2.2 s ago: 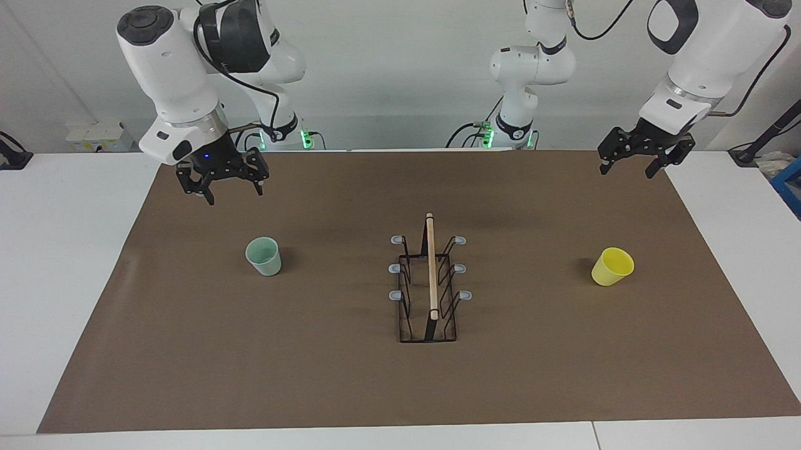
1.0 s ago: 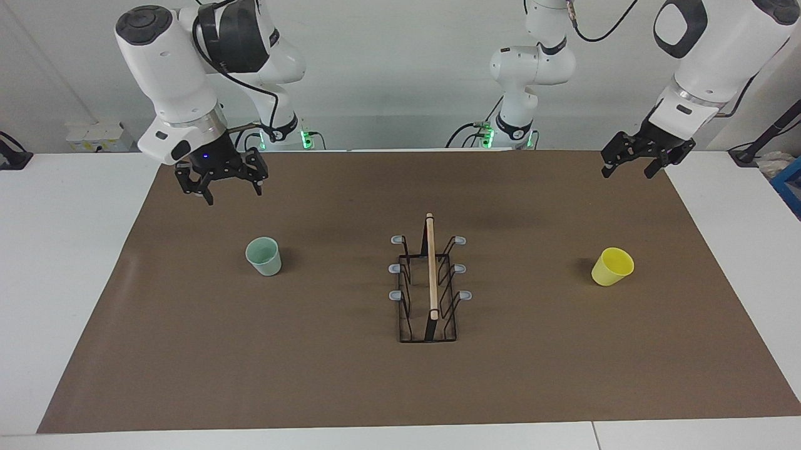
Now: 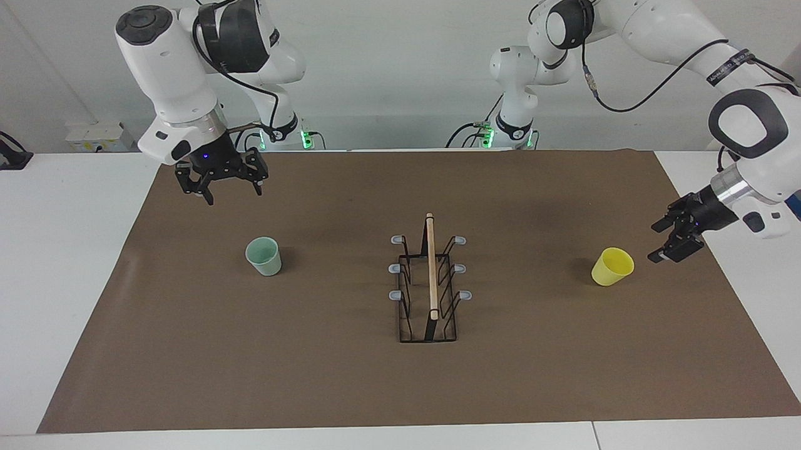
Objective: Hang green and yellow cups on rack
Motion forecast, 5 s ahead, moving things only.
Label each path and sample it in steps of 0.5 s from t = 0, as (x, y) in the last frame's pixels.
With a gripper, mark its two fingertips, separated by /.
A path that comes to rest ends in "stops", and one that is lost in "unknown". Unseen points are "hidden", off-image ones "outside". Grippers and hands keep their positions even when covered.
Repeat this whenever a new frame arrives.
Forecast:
yellow cup: (612, 266) (612, 266) (612, 266) (612, 266) (612, 267) (610, 270) (606, 275) (596, 271) (584, 261) (540, 254) (501, 248)
robot's left gripper: (653, 258)/(656, 230) (676, 308)/(662, 274) (705, 312)/(681, 279) (672, 296)/(648, 266) (638, 281)/(614, 254) (623, 293)/(597, 266) (617, 299)/(591, 273) (603, 301)/(587, 282) (593, 283)/(587, 263) (540, 276)/(548, 257) (499, 268)/(513, 251)
robot's right gripper: (213, 201)/(258, 192) (213, 201)/(258, 193) (213, 201)/(258, 193) (217, 203)/(261, 195) (232, 216)/(274, 207) (244, 233)/(281, 221) (239, 226)/(267, 204) (245, 247)/(260, 219) (278, 265)/(280, 236) (280, 273)/(283, 244) (281, 273)/(284, 246)

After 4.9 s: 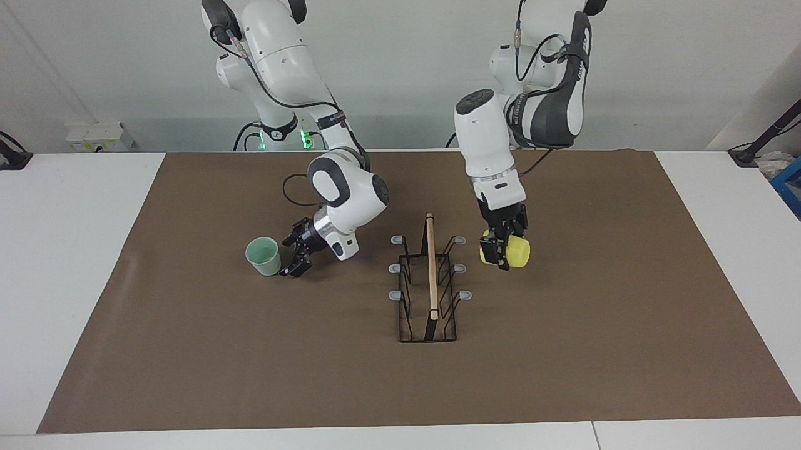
green cup: (263, 256) (263, 256) (262, 256) (261, 254) (260, 251) (267, 239) (293, 214) (332, 210) (370, 196) (353, 187) (346, 176)
yellow cup: (506, 250) (478, 237) (460, 240) (454, 250) stops
robot's left gripper: (506, 270)/(519, 253) (471, 253)/(489, 240) (452, 249)/(473, 237) (449, 247)/(477, 231) (493, 246)/(528, 232) (557, 209)/(598, 207) (615, 182)/(660, 186) (630, 163)/(675, 170) (626, 162)/(670, 169) stops
robot's right gripper: (282, 274)/(285, 247) (276, 274)/(276, 248) (269, 277)/(266, 251) (264, 277)/(261, 255) (262, 276)/(260, 259) (270, 264)/(272, 247) (297, 238)/(305, 221) (340, 232)/(351, 215) (383, 214)/(393, 196) (361, 208)/(370, 186) (358, 192)/(367, 168)

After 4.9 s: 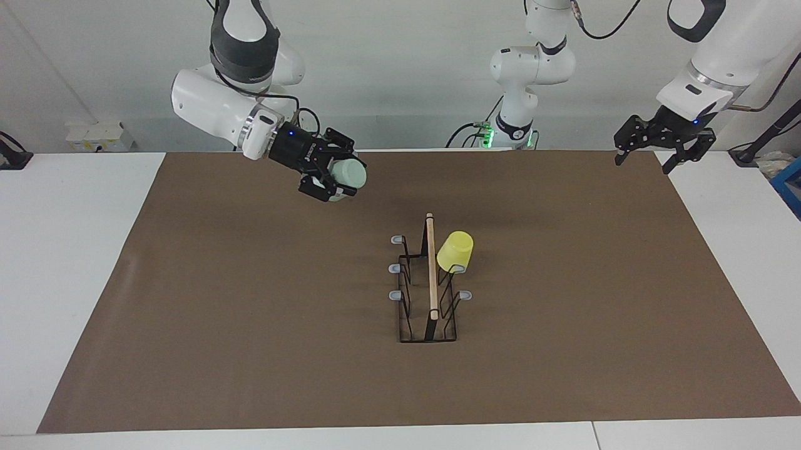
green cup: (345, 176) (352, 174) (383, 187) (397, 204) (400, 223) (404, 232) (409, 235) (406, 245) stops
robot's right gripper: (358, 194)/(367, 171) (366, 186)/(376, 163) (398, 194)/(408, 172) (407, 211)/(417, 190) (408, 236)/(418, 215) (412, 243)/(422, 223) (415, 244)/(428, 220) (412, 244)/(429, 213) (404, 236)/(421, 207) (394, 222)/(407, 192) (363, 200)/(372, 167)

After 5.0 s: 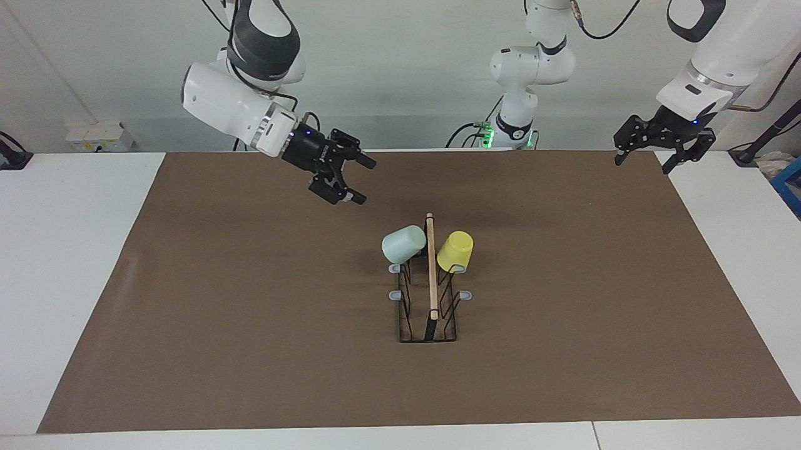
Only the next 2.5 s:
robot's right gripper: (363, 200)/(372, 168) (327, 193)/(336, 159) (287, 196)/(310, 165) (234, 195)/(271, 176) (214, 195)/(255, 186) (218, 205)/(259, 199)

